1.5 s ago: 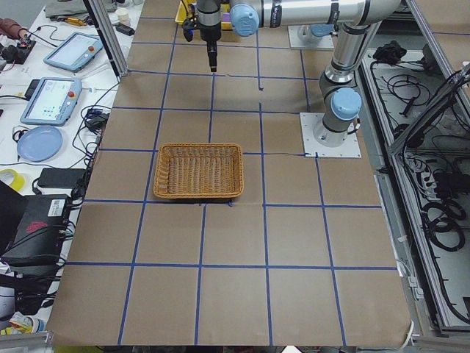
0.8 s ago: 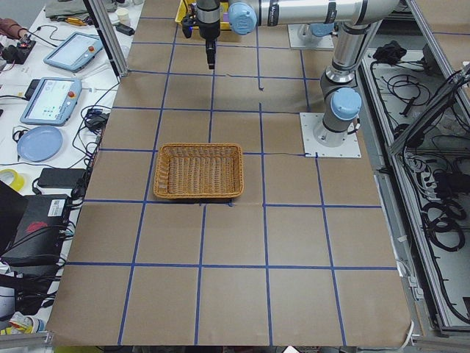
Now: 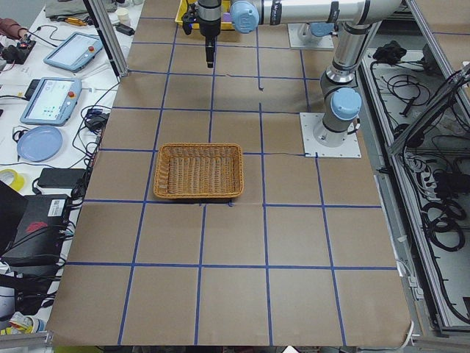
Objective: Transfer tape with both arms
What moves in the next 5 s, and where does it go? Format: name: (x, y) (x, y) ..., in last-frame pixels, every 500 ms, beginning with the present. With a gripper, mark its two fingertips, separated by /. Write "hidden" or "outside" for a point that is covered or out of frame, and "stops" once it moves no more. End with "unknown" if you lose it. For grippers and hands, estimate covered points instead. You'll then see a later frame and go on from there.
yellow tape roll: hidden hidden hidden hidden hidden hidden hidden hidden hidden (196, 39) (203, 65)
robot's right gripper: outside outside outside outside outside (216, 10)/(214, 1) (217, 11)/(217, 7) (209, 1)/outside (194, 1)/outside (196, 36)/(196, 34) (205, 64)/(205, 62)

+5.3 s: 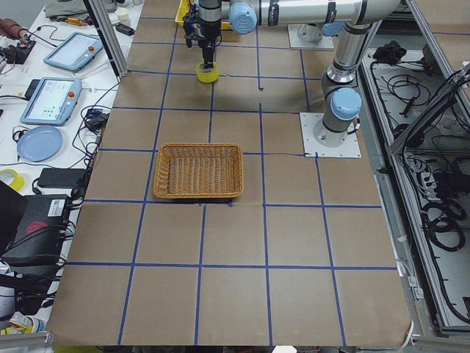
yellow tape roll: (207, 72) (207, 73) (207, 73) (207, 73) (207, 73) (207, 74) (207, 74) (207, 76) (206, 88) (205, 112) (204, 135)
robot's left gripper: (211, 68)/(212, 54) (211, 68)/(212, 54) (210, 67)/(212, 53) (211, 69)/(211, 53) (212, 74)/(212, 60) (207, 81)/(207, 67) (209, 86)/(208, 72) (208, 81)/(208, 78) (201, 84)/(201, 81) (192, 98)/(192, 95) (196, 141)/(196, 136)
robot's right gripper: (207, 68)/(207, 66) (206, 64)/(205, 57) (207, 39)/(206, 27) (215, 6)/outside outside outside stops

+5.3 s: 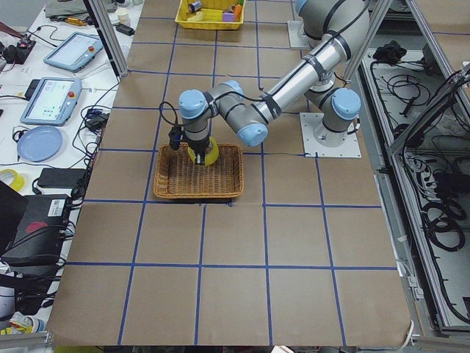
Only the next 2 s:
yellow tape roll: (203, 151) (206, 164) (209, 174) stops
robot's left gripper: (203, 166)/(203, 161) (206, 185)/(206, 177) (197, 176)/(198, 157) (197, 122)/(196, 105) (213, 77)/(211, 62)

